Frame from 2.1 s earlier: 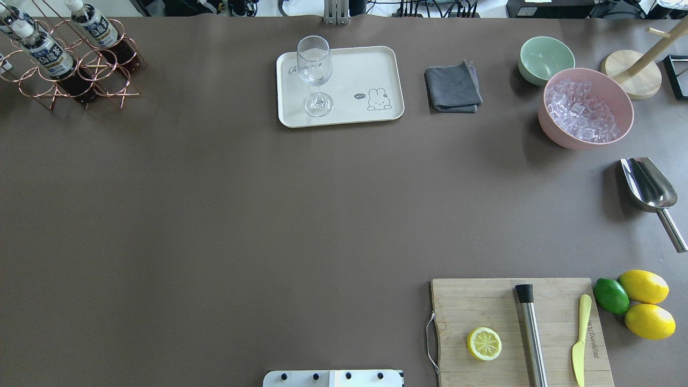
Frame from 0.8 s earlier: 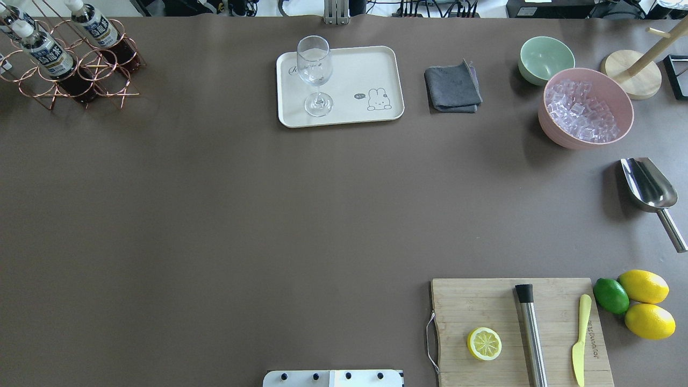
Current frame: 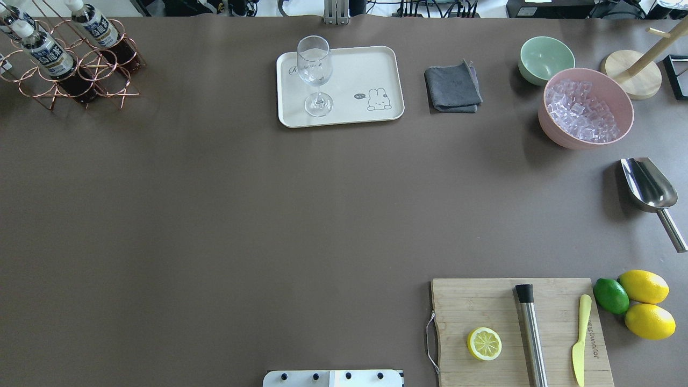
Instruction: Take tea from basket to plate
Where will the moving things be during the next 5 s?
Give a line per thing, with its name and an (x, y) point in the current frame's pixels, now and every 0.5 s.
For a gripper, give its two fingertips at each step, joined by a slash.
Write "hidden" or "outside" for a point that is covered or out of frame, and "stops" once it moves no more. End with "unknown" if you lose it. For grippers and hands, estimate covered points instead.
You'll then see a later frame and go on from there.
copper wire basket: (71, 62) (71, 62) (63, 57) (54, 52) (63, 52) (105, 69) (105, 107) (192, 133) (202, 198) (248, 200) (286, 225)
tea bottle with white cap: (104, 35) (104, 35) (96, 30) (88, 24) (102, 20) (157, 31) (164, 70) (240, 90) (251, 154) (283, 151) (324, 183)
tea bottle with white cap: (56, 62) (56, 62) (44, 59) (31, 56) (41, 56) (94, 71) (104, 111) (189, 145) (207, 209) (254, 216) (286, 242)
tea bottle with white cap: (28, 35) (28, 35) hidden hidden hidden (52, 37) (52, 75) (137, 107) (148, 178) (191, 193) (231, 209)
robot's left gripper: outside outside outside outside outside outside outside/(51, 7) (122, 59)/(123, 71) (165, 115)/(169, 127) (214, 163)/(219, 175) (261, 158)/(265, 171)

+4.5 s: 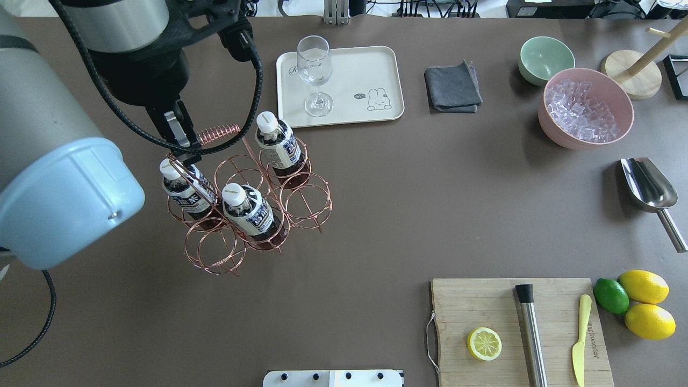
copper wire basket: (248, 200) (286, 225) (323, 250) (347, 262) (350, 259) stops
tea bottle with white cap: (283, 151) (324, 183) (365, 216) (388, 229) (381, 221) stops
tea bottle with white cap: (255, 216) (286, 242) (317, 269) (339, 283) (340, 281) stops
tea bottle with white cap: (191, 193) (231, 209) (271, 225) (294, 235) hidden hidden hidden hidden hidden hidden hidden
robot's left gripper: (214, 163)/(220, 175) (261, 158)/(265, 171) (308, 184)/(310, 198) (331, 219)/(333, 233) (331, 230)/(332, 243) stops
robot's right gripper: outside outside outside outside outside outside (577, 147)/(628, 165) (461, 150)/(505, 177) (389, 168)/(431, 194) (369, 189)/(407, 211) (366, 197)/(392, 211)

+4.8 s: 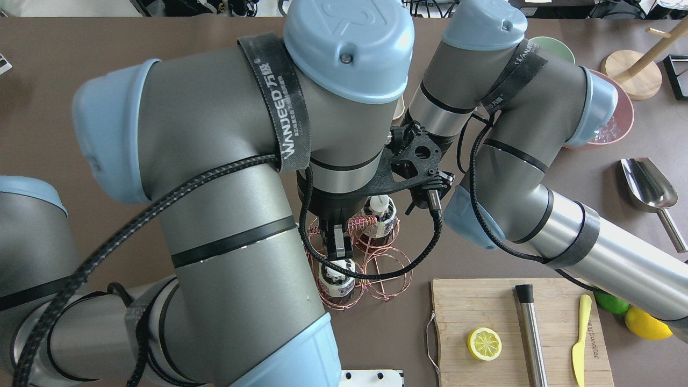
copper wire basket: (350, 258) (351, 255) (352, 252) (353, 250) (352, 253) (346, 245) (330, 232) (307, 211) (253, 167) (159, 121) (86, 94)
tea bottle with white cap: (377, 218) hidden hidden hidden (394, 117) (427, 54) (410, 58) (393, 62) (377, 64) (366, 65) (365, 63)
tea bottle with white cap: (338, 277) (340, 275) (343, 272) (345, 270) (341, 276) (339, 265) (324, 254) (301, 234) (249, 187) (152, 136) (66, 105)
tea bottle with white cap: hidden hidden hidden hidden (301, 234) (296, 227) (277, 215) (253, 194) (203, 143) (108, 87) (33, 61)
robot's left gripper: (328, 227)/(330, 240) (327, 227)/(329, 240) (324, 228)/(326, 241) (324, 229)/(326, 242) (324, 228)/(326, 242) (317, 209)/(319, 222) (306, 195)/(308, 208) (258, 153)/(260, 168) (161, 65)/(161, 79) (41, 9)/(39, 23) outside
robot's right gripper: (365, 191)/(400, 212) (369, 201)/(386, 211) (370, 192)/(386, 202) (364, 137)/(382, 150) (415, 41)/(431, 55) (430, 15)/(444, 25) (407, 26)/(422, 34) (389, 32)/(403, 39) (362, 45)/(377, 52) (352, 40)/(385, 54) (348, 26)/(389, 44)

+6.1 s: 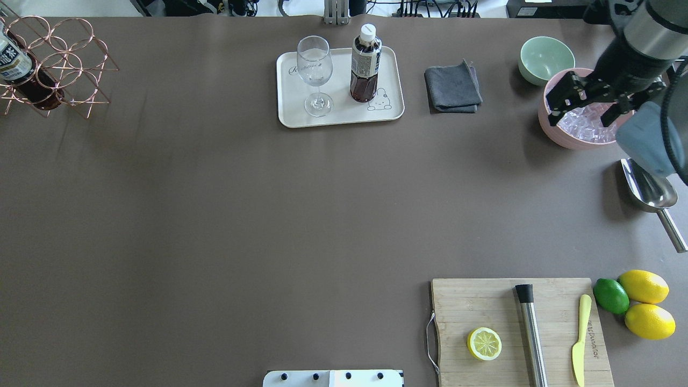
copper wire basket: (49, 62) (59, 67) (72, 73) (69, 71) (71, 75) (65, 71) (70, 73) stops
tea bottle with white cap: (20, 67) (34, 70) (47, 74) (45, 73) (45, 76) (40, 73) (45, 75) stops
tea bottle with white cap: (2, 41) (15, 39) (28, 40) (26, 40) (26, 43) (22, 39) (25, 41) stops
robot's right gripper: (569, 128)/(618, 127) (686, 175)/outside outside outside outside outside outside outside stops

